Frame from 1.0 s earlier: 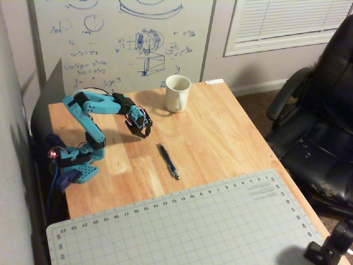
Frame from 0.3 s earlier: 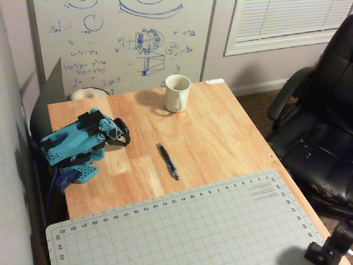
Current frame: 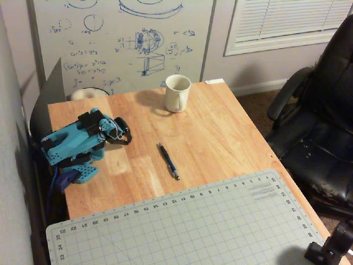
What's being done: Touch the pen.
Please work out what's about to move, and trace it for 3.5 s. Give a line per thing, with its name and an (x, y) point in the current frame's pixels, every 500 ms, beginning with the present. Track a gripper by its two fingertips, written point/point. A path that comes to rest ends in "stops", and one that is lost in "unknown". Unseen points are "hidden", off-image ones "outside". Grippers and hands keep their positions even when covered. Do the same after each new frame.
black robot gripper: (127, 145)/(130, 142) (146, 132)/(148, 131) (165, 144)/(168, 142) (161, 150)/(164, 149) (161, 149)/(166, 149) (162, 148)/(168, 149) stops

